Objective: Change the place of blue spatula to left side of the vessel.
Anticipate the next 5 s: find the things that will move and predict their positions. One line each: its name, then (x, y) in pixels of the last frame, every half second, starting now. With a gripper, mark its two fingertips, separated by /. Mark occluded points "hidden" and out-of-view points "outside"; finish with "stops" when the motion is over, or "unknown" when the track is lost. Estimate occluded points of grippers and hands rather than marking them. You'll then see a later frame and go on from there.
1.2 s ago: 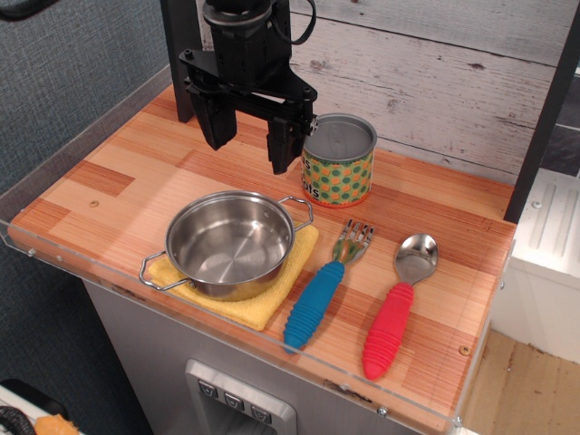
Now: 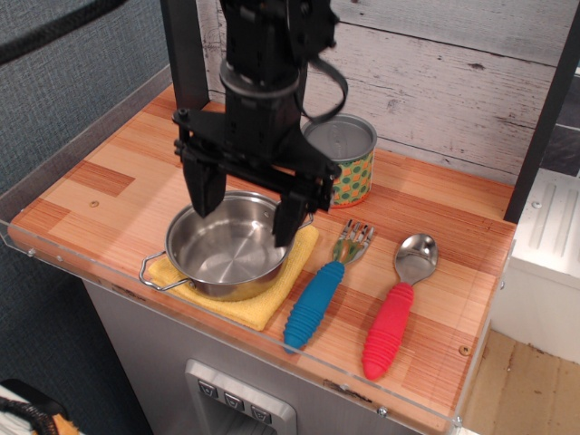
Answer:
blue-handled fork: (326, 285) (326, 285) (326, 285) (326, 285) (333, 287) (337, 290) (322, 276) (288, 246) (234, 219) (152, 196) (137, 196)
black robot gripper: (207, 213)/(282, 244) (245, 253)/(321, 284) (276, 295)/(351, 326) (281, 310)/(351, 338) (289, 315)/(344, 340) (294, 318)/(334, 336) (284, 309)/(324, 324) (250, 278)/(291, 292) (194, 248)/(235, 262) (106, 220)/(144, 234) (92, 218)/(127, 233)

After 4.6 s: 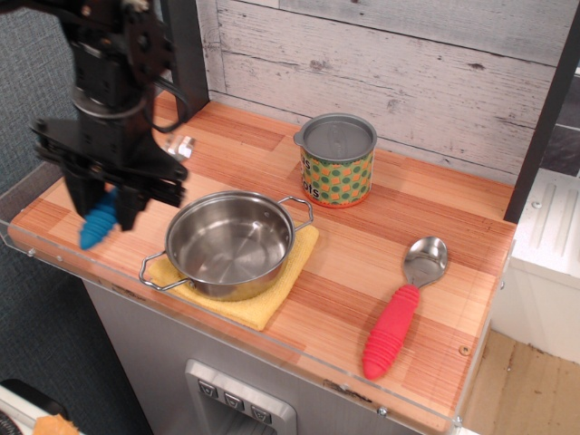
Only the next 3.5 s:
blue-handled fork: (135, 191) (138, 197) (141, 203) (144, 209) stops
black robot gripper: (88, 214)/(126, 228) (93, 219)/(127, 234) (98, 224)/(128, 239) (98, 227)/(130, 243) (91, 222)/(136, 244) (74, 202)/(133, 226) (75, 180)/(142, 197) (96, 151)/(165, 162)

